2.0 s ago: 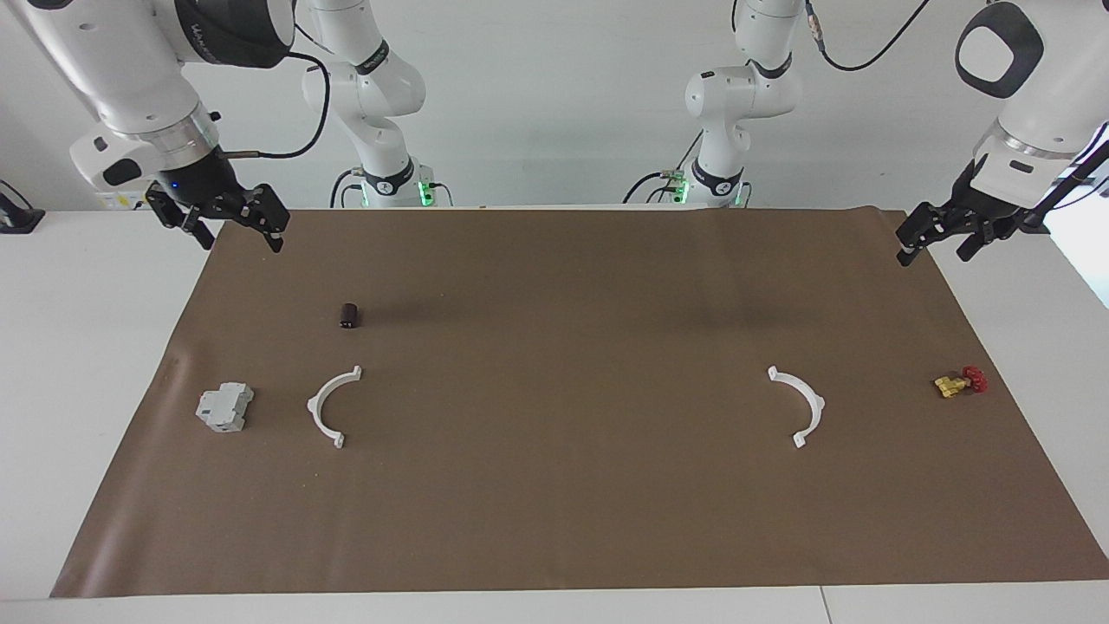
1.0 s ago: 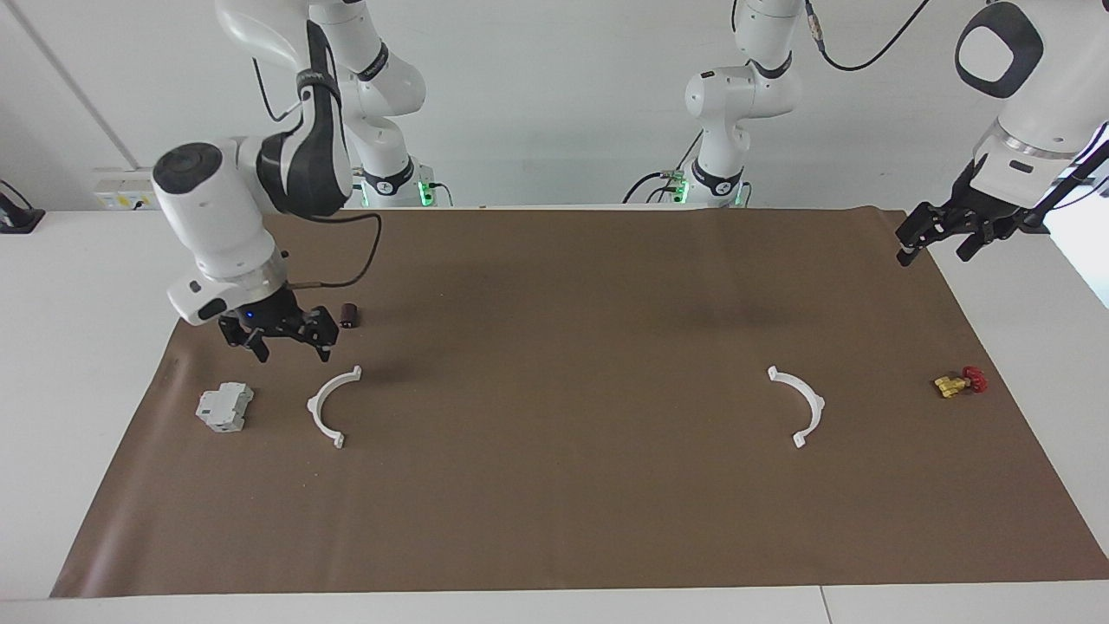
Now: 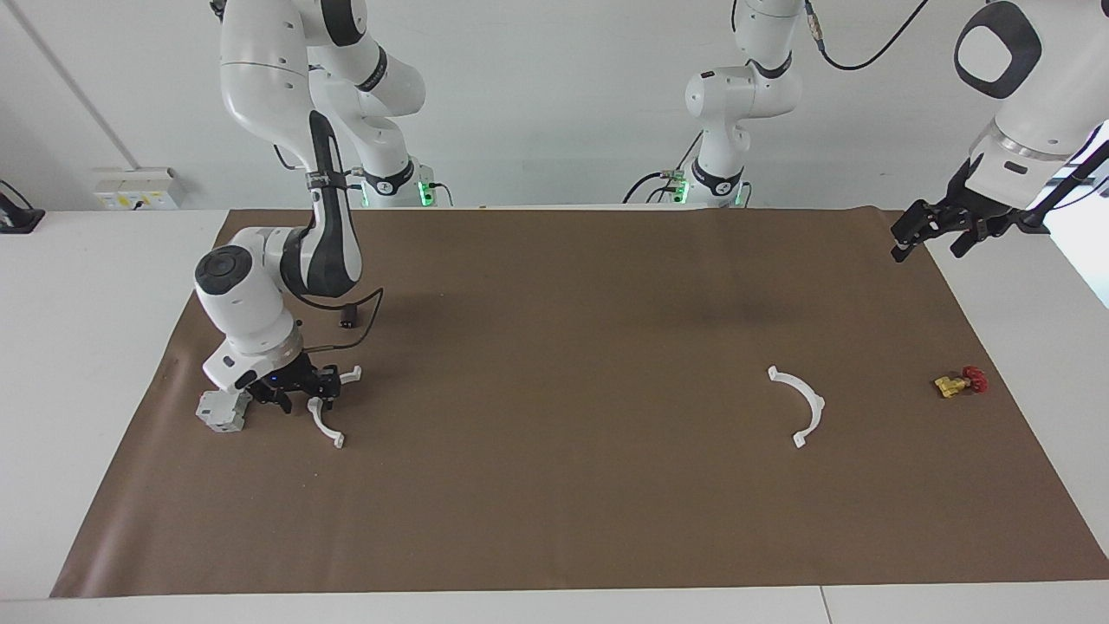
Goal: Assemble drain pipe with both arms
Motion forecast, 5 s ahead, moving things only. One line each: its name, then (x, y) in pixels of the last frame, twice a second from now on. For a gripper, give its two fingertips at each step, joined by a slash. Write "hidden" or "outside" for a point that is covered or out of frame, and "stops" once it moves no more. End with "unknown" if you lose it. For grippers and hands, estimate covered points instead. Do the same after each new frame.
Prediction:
white half-ring pipe clamp: (333, 406) (333, 406) (335, 405) (409, 395) (513, 384) (557, 385) (563, 391) stops
white half-ring pipe clamp: (799, 404) (799, 404) (799, 404) (799, 404) (799, 404) (799, 407) (800, 410) (803, 412) (789, 414) (720, 412) (659, 414)
robot's left gripper: (903, 257)/(957, 252) (879, 280)/(934, 277) (839, 348)/(891, 345) (822, 385)/(871, 381) (800, 408)/(844, 403) (817, 412)/(827, 411) (818, 412)/(828, 411) (823, 414)/(833, 413) (831, 416)/(842, 415) (722, 413)/(734, 413) (656, 418)/(667, 418)
robot's right gripper: (287, 409)/(329, 405) (297, 410)/(325, 407) (308, 409)/(320, 408) (356, 408)/(367, 407) (516, 382)/(527, 381) (538, 394)/(548, 393) (545, 400)/(556, 399) (507, 392)/(556, 390) (366, 306)/(430, 310) (280, 233)/(344, 241) (285, 233)/(348, 240)

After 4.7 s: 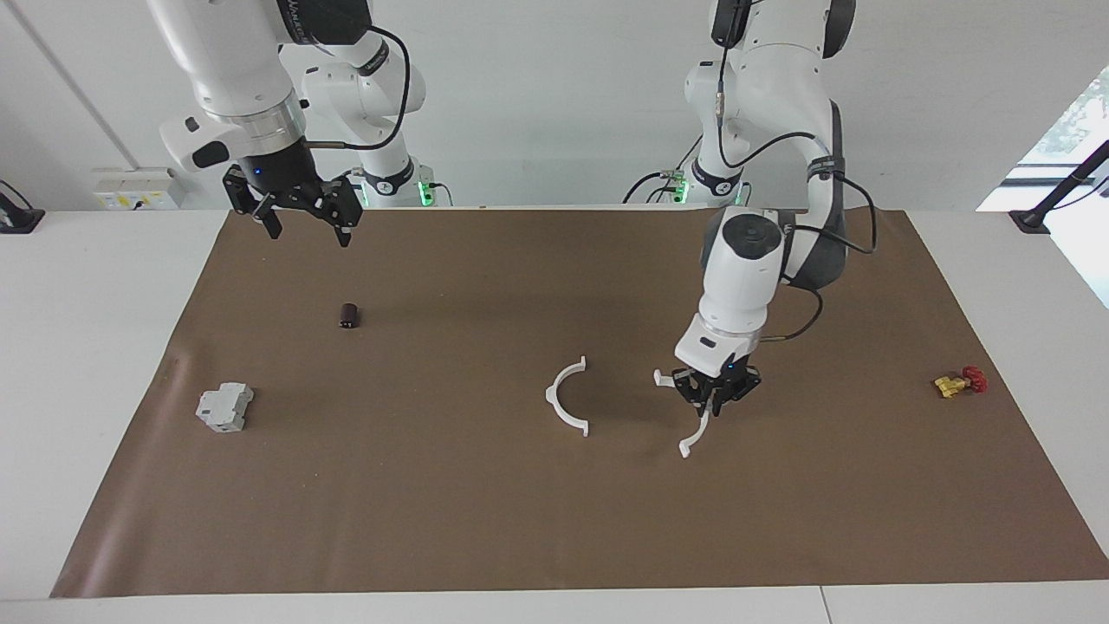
white half-ring pipe clamp: (686, 411) (645, 415) (614, 405) (606, 399) stops
robot's left gripper: (688, 415)/(699, 415) (651, 420)/(662, 420) (627, 410)/(638, 410) (618, 404)/(629, 404) (611, 400)/(622, 401) (609, 401)/(623, 402) (606, 398)/(656, 401) (720, 400)/(772, 393) (796, 373)/(849, 367) (869, 300)/(924, 296) (883, 266)/(938, 260)
robot's right gripper: (281, 236)/(345, 243) (277, 228)/(340, 235) (259, 224)/(323, 230) (253, 228)/(318, 233) (237, 220)/(302, 224) (217, 221)/(279, 227) stops

